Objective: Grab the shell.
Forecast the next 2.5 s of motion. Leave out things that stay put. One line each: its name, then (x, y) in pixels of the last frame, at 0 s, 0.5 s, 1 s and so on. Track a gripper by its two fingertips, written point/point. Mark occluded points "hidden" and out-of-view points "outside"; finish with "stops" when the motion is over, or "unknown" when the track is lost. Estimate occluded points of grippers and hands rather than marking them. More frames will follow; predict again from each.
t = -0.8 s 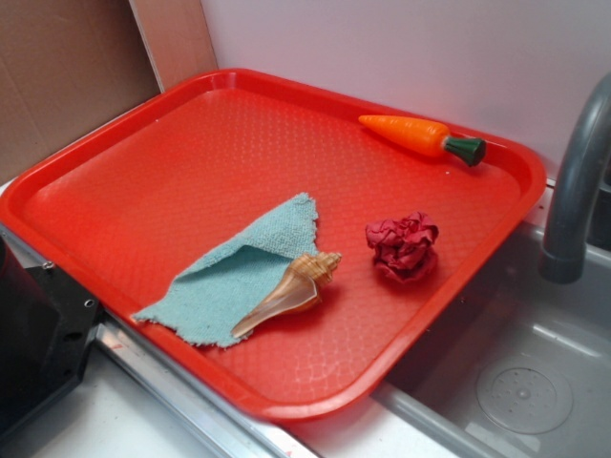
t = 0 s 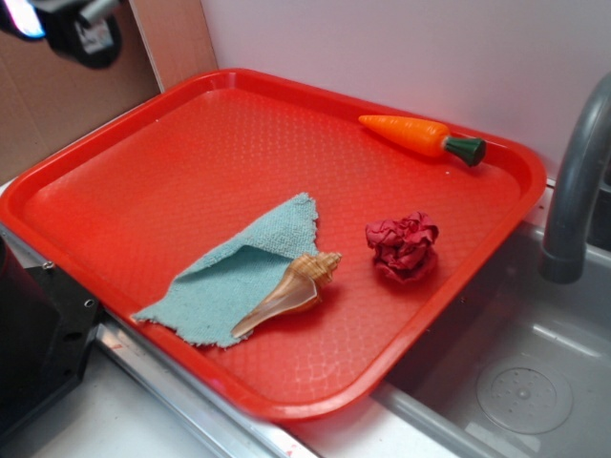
robot's right gripper: (49, 40)/(99, 60) (137, 120)/(192, 150) (205, 198)/(260, 228) (262, 256)/(310, 293) (278, 288)/(321, 326) (290, 303)/(325, 336)

